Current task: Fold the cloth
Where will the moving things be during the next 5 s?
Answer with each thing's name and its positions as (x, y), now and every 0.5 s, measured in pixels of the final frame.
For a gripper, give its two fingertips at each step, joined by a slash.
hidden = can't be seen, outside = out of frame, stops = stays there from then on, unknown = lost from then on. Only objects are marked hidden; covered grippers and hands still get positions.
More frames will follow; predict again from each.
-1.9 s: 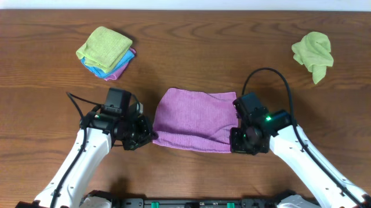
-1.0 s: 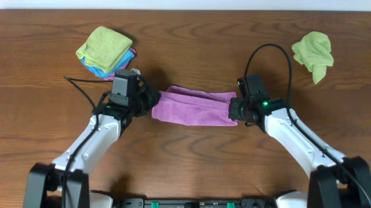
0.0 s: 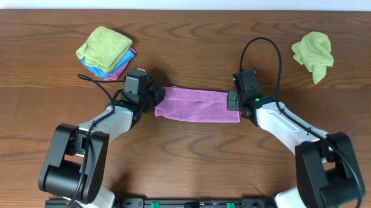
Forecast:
robot's left gripper: (164, 92)/(164, 92) (159, 94)/(165, 89) (159, 81)/(160, 80) (172, 93)/(172, 93) (170, 97)/(170, 96) (170, 98)/(170, 98) (170, 98)/(170, 98) (169, 99)/(170, 99) (169, 99)/(170, 99) (170, 99)/(170, 99) (171, 95)/(171, 95)
robot's right gripper: (238, 98)/(238, 98) (234, 101)/(248, 102) (231, 100)/(251, 103) (230, 98)/(248, 104) (226, 99)/(243, 106) (219, 96)/(237, 105) (222, 95)/(240, 105) (224, 92)/(235, 99) (225, 98)/(225, 98) (220, 93)/(220, 93) (215, 89)/(215, 89)

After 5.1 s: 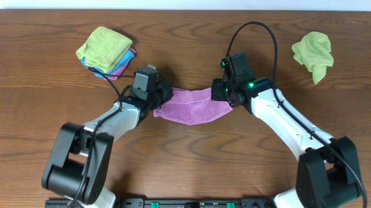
purple cloth: (194, 105) (195, 104) (200, 101) (201, 100) (193, 100) (186, 99) (179, 99) (176, 100) (173, 101) (171, 104) (170, 104)
robot's left gripper: (172, 89)/(173, 89) (184, 88)/(185, 88) (197, 98)/(197, 98) (199, 97)/(200, 97) (195, 93)/(195, 93) (171, 79)/(171, 79) (153, 75)/(154, 75) (144, 73)/(145, 73) (138, 72)/(138, 71) (135, 71)/(135, 71) (131, 83)/(134, 80)
robot's right gripper: (217, 90)/(217, 90) (220, 89)/(220, 89) (220, 84)/(220, 84) (220, 81)/(220, 81) (209, 80)/(209, 80) (196, 76)/(196, 76) (180, 84)/(180, 84) (170, 86)/(174, 86) (153, 96)/(158, 96) (149, 90)/(154, 90) (174, 95)/(184, 93)

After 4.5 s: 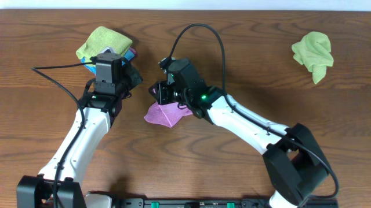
purple cloth: (170, 104) (170, 104) (170, 104) (170, 104) (170, 104) (168, 103) (181, 102) (199, 101) (229, 101) (232, 102) (232, 102)
robot's left gripper: (135, 71)/(135, 71) (131, 84)/(134, 81) (106, 91)/(121, 77) (108, 91)/(122, 76) (109, 92)/(123, 77) (109, 92)/(123, 76) (109, 92)/(123, 76) (110, 92)/(125, 76) (110, 91)/(125, 75) (112, 89)/(126, 74) (113, 89)/(127, 74)
robot's right gripper: (150, 90)/(155, 89) (175, 96)/(185, 94) (157, 101)/(169, 94) (157, 100)/(169, 93) (153, 104)/(164, 97) (156, 94)/(156, 94) (183, 93)/(183, 93) (231, 86)/(231, 86) (276, 79)/(292, 82) (246, 96)/(267, 102) (229, 114)/(244, 125)

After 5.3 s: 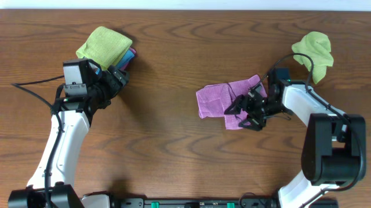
purple cloth: (232, 102) (231, 100) (235, 110) (240, 121) (242, 126) (243, 126) (244, 125) (240, 129) (232, 136) (225, 142) (225, 142)
robot's right gripper: (225, 112)/(238, 124) (230, 115)/(230, 115) (243, 127)/(243, 127) (251, 149)/(260, 154) (235, 112)/(251, 113) (213, 107)/(227, 106) (212, 106)/(224, 105) (211, 104)/(217, 103) (196, 114)/(196, 114) (175, 133)/(185, 127) (191, 109)/(206, 103)

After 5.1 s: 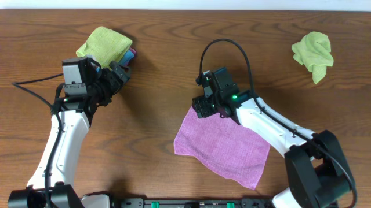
purple cloth: (225, 142) (225, 142) (225, 141) (221, 134) (211, 122) (201, 109) (197, 105) stops
robot's left gripper: (116, 86)/(130, 70) (116, 86)/(130, 70) (116, 86)/(130, 70) (116, 86)/(130, 70) (116, 86)/(130, 70) (116, 86)/(130, 70) (118, 86)/(131, 70) (128, 102)/(141, 86) (142, 120)/(156, 106) (147, 126)/(162, 113) (154, 127)/(168, 113)
robot's right gripper: (194, 105)/(210, 99) (199, 99)/(215, 94) (199, 101)/(215, 98) (200, 89)/(200, 89) (180, 80)/(180, 80) (164, 83)/(178, 79) (169, 76)/(193, 70) (216, 96)/(242, 96) (228, 110)/(249, 116) (234, 119)/(248, 130) (234, 118)/(247, 129)

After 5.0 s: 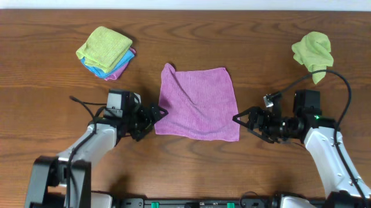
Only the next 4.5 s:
purple cloth: (197, 105) (198, 104) (199, 104) (200, 104) (199, 104) (200, 110) (201, 116) (201, 111) (201, 107) (202, 104)
robot's left gripper: (154, 127)/(168, 113) (168, 123)/(170, 122) (172, 119)/(172, 119) (174, 121)/(175, 120) (174, 119)/(174, 119) (165, 135)/(165, 134) (163, 130)/(163, 130) (163, 109)/(164, 109) (162, 99)/(162, 99) (161, 99)/(162, 98)
robot's right gripper: (234, 118)/(247, 129) (234, 118)/(248, 129) (239, 122)/(255, 132) (230, 126)/(245, 136) (227, 132)/(227, 132) (230, 144)/(230, 144) (235, 135)/(235, 135) (234, 109)/(234, 109) (233, 96)/(233, 96) (232, 94)/(233, 94)

